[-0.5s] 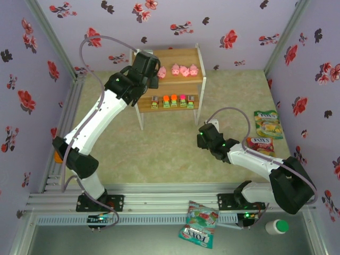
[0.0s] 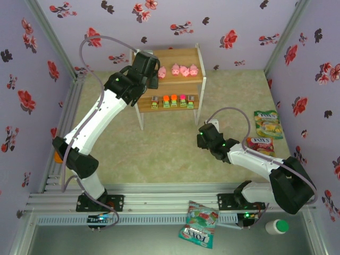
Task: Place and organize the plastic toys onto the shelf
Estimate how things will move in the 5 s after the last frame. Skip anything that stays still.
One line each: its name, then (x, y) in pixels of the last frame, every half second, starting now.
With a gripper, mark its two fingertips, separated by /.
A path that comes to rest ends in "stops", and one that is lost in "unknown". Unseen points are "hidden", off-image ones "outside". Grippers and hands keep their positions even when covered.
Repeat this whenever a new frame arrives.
robot's left gripper: (143, 74)/(152, 75) (142, 74)/(153, 74) (140, 72)/(152, 73) (137, 76)/(153, 77) (130, 93)/(150, 96) (122, 110)/(144, 114) (112, 117)/(133, 117) (96, 119)/(117, 118) (92, 123)/(111, 121) (92, 122)/(111, 120) (93, 118)/(111, 117)
robot's right gripper: (202, 137)/(215, 137) (202, 137)/(215, 136) (202, 137)/(215, 136) (202, 137)/(215, 136) (203, 134)/(219, 134) (206, 132)/(226, 133) (216, 129)/(236, 133) (226, 126)/(245, 133) (228, 122)/(248, 125) (227, 120)/(246, 122) (228, 118)/(247, 120)

